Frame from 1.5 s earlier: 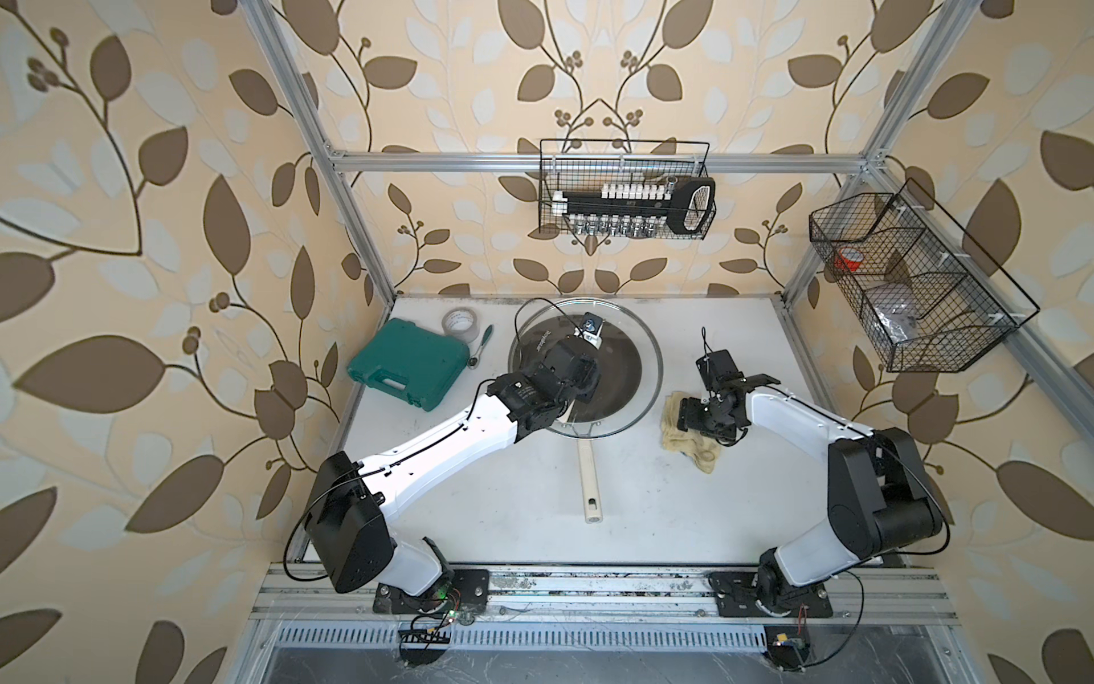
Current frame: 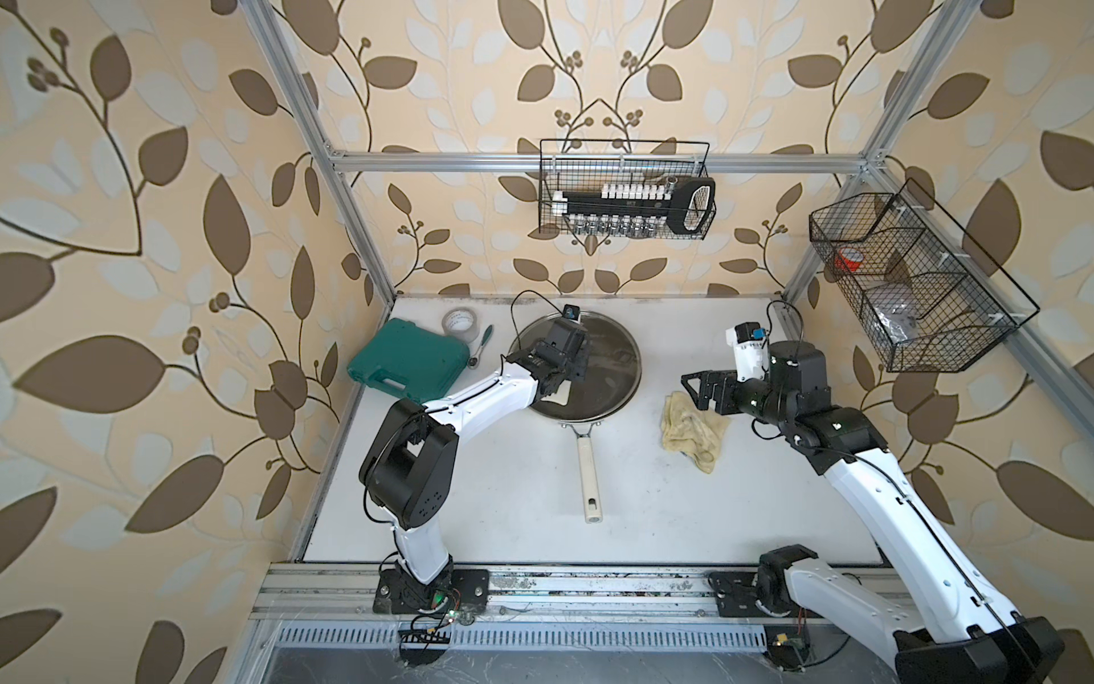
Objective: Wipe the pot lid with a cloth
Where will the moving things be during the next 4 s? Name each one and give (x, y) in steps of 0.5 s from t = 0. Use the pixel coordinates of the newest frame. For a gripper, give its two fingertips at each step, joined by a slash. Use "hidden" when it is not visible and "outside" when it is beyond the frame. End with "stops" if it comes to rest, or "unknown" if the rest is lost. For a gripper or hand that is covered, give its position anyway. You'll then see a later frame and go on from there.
robot's left gripper: (563, 354)/(580, 358) (570, 360)/(586, 365) (562, 355)/(579, 360) (562, 354)/(579, 358) (558, 351)/(584, 358) (551, 326)/(594, 336) (497, 343)/(545, 353) (439, 387)/(483, 388) (449, 405)/(488, 406)
robot's right gripper: (683, 379)/(721, 377) (685, 380)/(724, 378) (687, 384)/(726, 382) (687, 384)/(726, 383) (689, 386)/(729, 385) (698, 373)/(741, 374) (702, 372)/(747, 371) (709, 393)/(752, 394) (705, 394)/(747, 394)

